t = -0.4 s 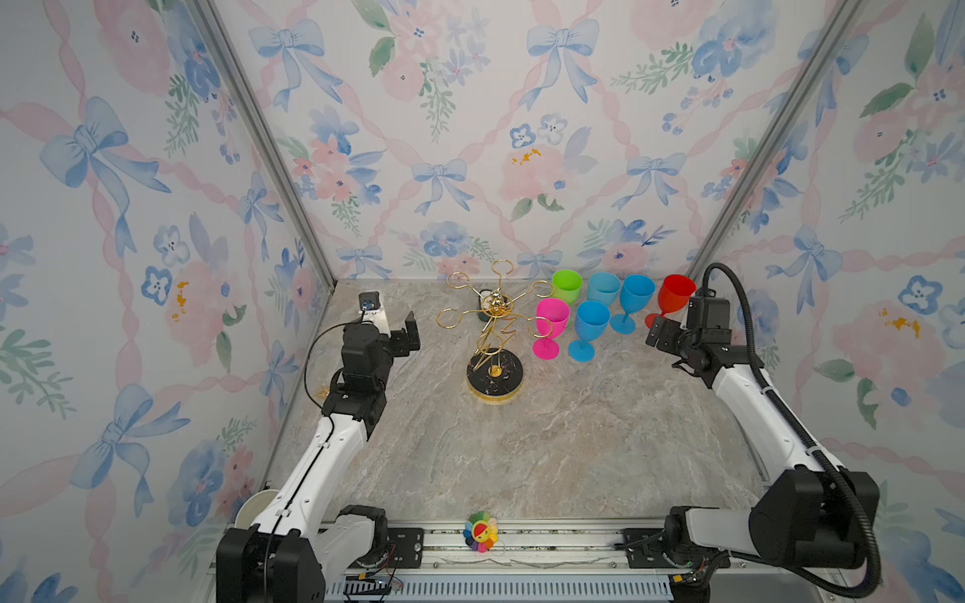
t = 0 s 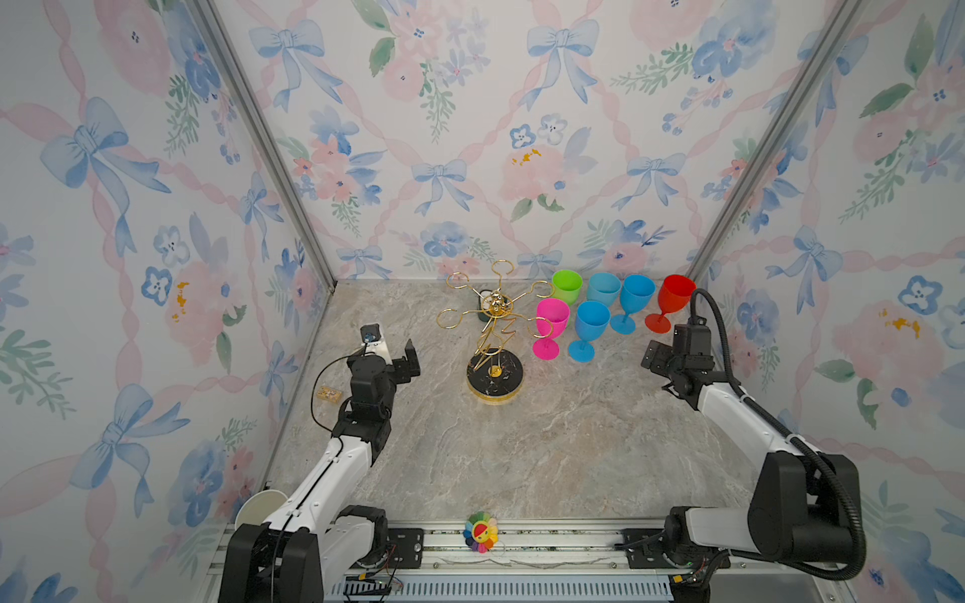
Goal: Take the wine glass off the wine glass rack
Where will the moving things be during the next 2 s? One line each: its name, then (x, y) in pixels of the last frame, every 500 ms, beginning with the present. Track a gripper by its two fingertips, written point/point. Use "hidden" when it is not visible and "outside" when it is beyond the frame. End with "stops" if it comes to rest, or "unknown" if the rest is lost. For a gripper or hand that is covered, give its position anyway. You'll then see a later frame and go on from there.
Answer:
robot's left gripper: (368, 347)/(409, 342) (368, 368)/(407, 363) (377, 365)/(416, 363) stops
robot's right gripper: (654, 351)/(692, 365) (647, 359)/(686, 370) (634, 357)/(672, 364) stops

